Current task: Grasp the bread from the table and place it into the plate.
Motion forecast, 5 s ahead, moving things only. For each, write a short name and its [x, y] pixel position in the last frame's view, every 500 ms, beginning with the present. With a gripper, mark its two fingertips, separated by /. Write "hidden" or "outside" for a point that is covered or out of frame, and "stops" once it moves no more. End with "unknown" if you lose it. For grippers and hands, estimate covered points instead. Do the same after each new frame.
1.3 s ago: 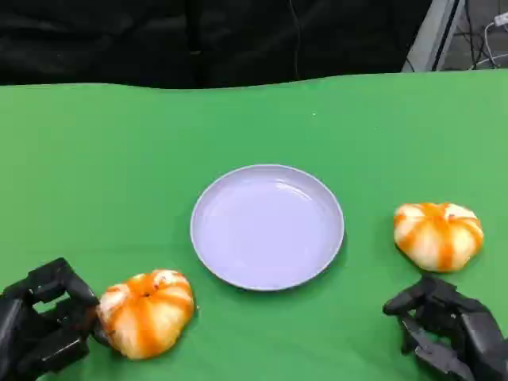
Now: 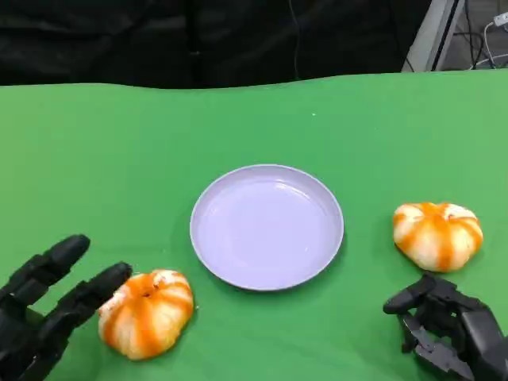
orange-striped bread roll: [146, 314] [147, 314] [148, 314] [150, 312] [152, 309] [152, 308] [150, 300] [147, 298] [147, 292] [147, 278] [152, 261]
left gripper: [127, 268]/[85, 240] [141, 301]/[120, 256] [154, 334]/[155, 271] [166, 353]/[179, 280] [163, 350]/[182, 280] [148, 344]/[181, 282] [147, 335]/[177, 279] [151, 333]/[172, 280] [153, 326]/[171, 272] [152, 312]/[171, 257] [157, 296]/[177, 240]
right gripper: [402, 315]/[387, 309] [400, 314]/[385, 307] [399, 312]/[383, 306] [398, 312]/[382, 305] [398, 312]/[382, 306] [398, 312]/[382, 306] [398, 312]/[381, 306] [398, 312]/[381, 306] [397, 311]/[381, 304] [397, 307]/[380, 301] [396, 302]/[379, 295]

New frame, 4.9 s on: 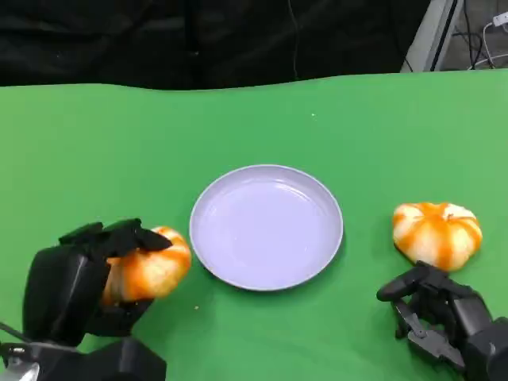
orange-striped bread roll: [144, 266] [183, 243] [222, 220] [258, 218] [272, 233] [266, 237] stops
left gripper: [150, 301]/[169, 244] [187, 278]/[209, 224] [224, 255]/[249, 204] [256, 250]/[285, 201] [266, 257]/[299, 211] [271, 248]/[290, 192] [269, 229]/[277, 157] [238, 201]/[246, 148] [200, 198]/[188, 168] [146, 229]/[121, 199] [121, 242]/[88, 211]

